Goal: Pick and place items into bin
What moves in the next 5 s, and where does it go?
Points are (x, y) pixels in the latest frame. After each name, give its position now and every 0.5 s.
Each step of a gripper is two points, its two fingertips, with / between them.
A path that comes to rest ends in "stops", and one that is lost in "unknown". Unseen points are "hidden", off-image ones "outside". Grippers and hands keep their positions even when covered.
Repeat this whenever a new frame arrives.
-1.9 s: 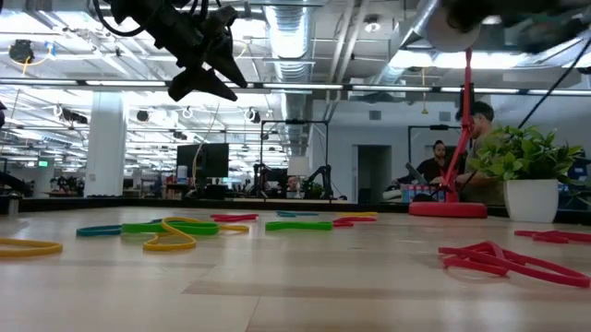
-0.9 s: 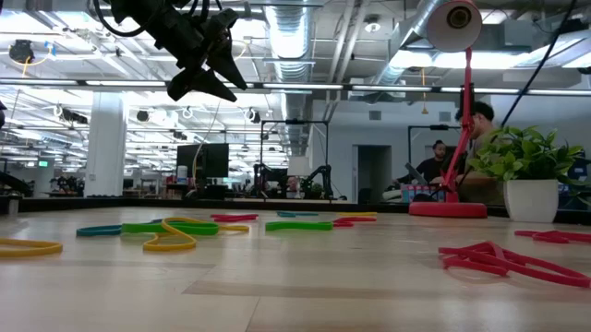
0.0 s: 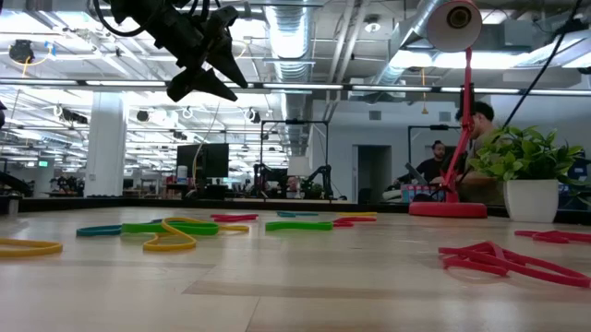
blue rubber band: (297, 214) (297, 214) (297, 214) (297, 214) (297, 214) (297, 214) (297, 213) (289, 199) (334, 76) (450, 20) hidden
robot's left gripper: (237, 98)/(246, 87) (237, 98)/(246, 87) (231, 93)/(241, 81) (200, 82)/(211, 73) stops
robot's right gripper: outside (452, 66)/(462, 72) (324, 105)/(329, 113) (278, 172)/(284, 173) (281, 196)/(288, 197) (283, 202)/(290, 202) (279, 217)/(286, 217) (270, 184)/(270, 184) (341, 52)/(341, 52) (494, 15)/(494, 15) outside

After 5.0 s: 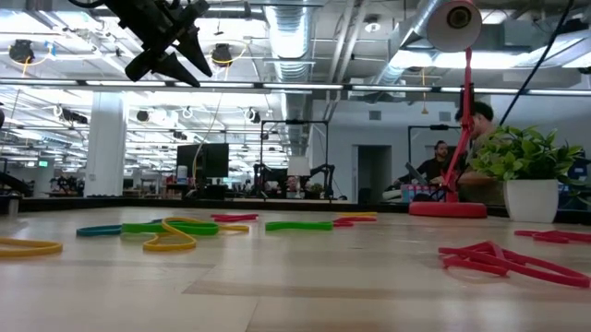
blue rubber band: (124, 228) (124, 228) (124, 228) (124, 228) (124, 228) (124, 228) (124, 228) (139, 219) (166, 203) (217, 142) (265, 84)
robot's left gripper: (201, 85)/(211, 76) (200, 85)/(211, 77) (200, 85)/(211, 77) (202, 85)/(212, 76) (204, 79)/(211, 65) (166, 125)/(171, 111) (179, 183)/(181, 180) (167, 229)/(168, 232) (198, 193)/(198, 193) (262, 58)/(262, 58) (265, 48)/(265, 48)
robot's right gripper: outside outside outside outside (548, 47)/(563, 58) (378, 70)/(390, 77) (343, 61)/(352, 68) (350, 69)/(359, 75) (347, 67)/(355, 73) (296, 26)/(301, 37) (263, 40)/(267, 51)

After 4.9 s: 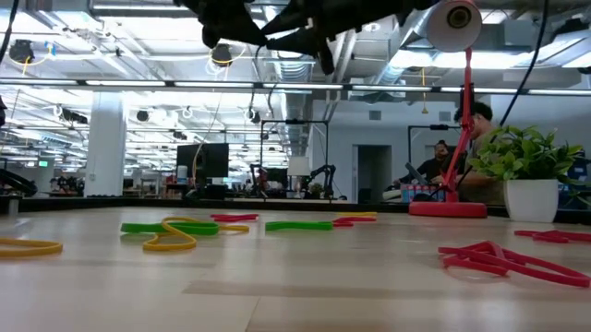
blue rubber band: (264, 83) (266, 88) (269, 94) (303, 96) (382, 86) (461, 76) hidden hidden hidden hidden hidden
robot's left gripper: (266, 45)/(266, 45) (266, 46)/(266, 46) (265, 47)/(265, 47) (263, 52)/(266, 47) (261, 54)/(265, 49) (264, 69)/(268, 65) (284, 56)/(288, 50) (286, 52)/(290, 47) (290, 48)/(293, 41) (292, 39)/(295, 32) (281, 46)/(285, 39)
robot's right gripper: (264, 33)/(268, 45) (264, 48)/(267, 55) (266, 53)/(266, 53) (272, 68)/(272, 68) (385, 126)/(385, 126) (557, 74)/(557, 74) outside outside outside outside (515, 29)/(526, 36)

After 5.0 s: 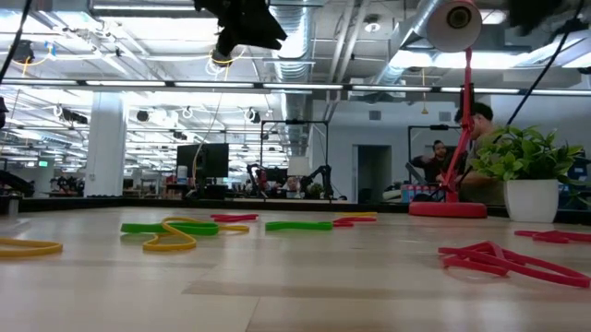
robot's left gripper: (281, 46)/(285, 39) (277, 7)/outside outside outside stops
robot's right gripper: (515, 29)/(526, 36) (444, 76)/(451, 79) (372, 124)/(377, 127) (365, 194)/(373, 195) (369, 198)/(377, 199) (372, 219)/(381, 219) (362, 211)/(371, 212) (357, 209)/(366, 210) stops

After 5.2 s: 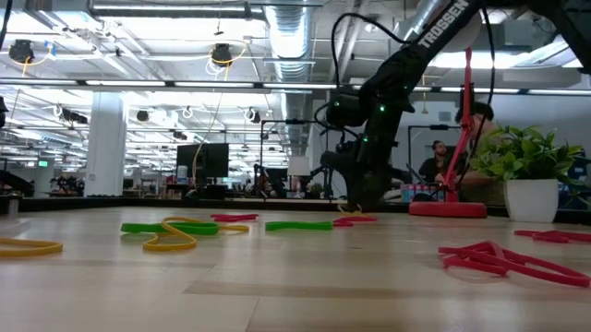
yellow rubber band: (352, 212) (354, 212) (356, 212) (357, 210) (373, 165) (392, 106) hidden hidden hidden hidden hidden
robot's right gripper: (350, 208)/(361, 209) (355, 211)/(365, 211) (354, 217)/(364, 217) (354, 221)/(354, 221) (363, 139)/(363, 140) (392, 50)/(392, 50) outside outside outside outside outside

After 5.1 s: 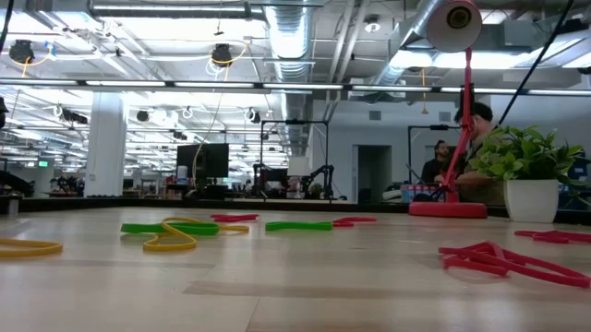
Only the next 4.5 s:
robot's left gripper: outside outside outside (199, 28)/(200, 18) (118, 1)/outside (38, 123)/(41, 117) outside outside outside outside
robot's right gripper: outside outside (589, 47)/outside (444, 75)/(448, 90) (416, 81)/(416, 93) (412, 82)/(412, 94) (409, 80)/(412, 93) (401, 76)/(404, 90) stops

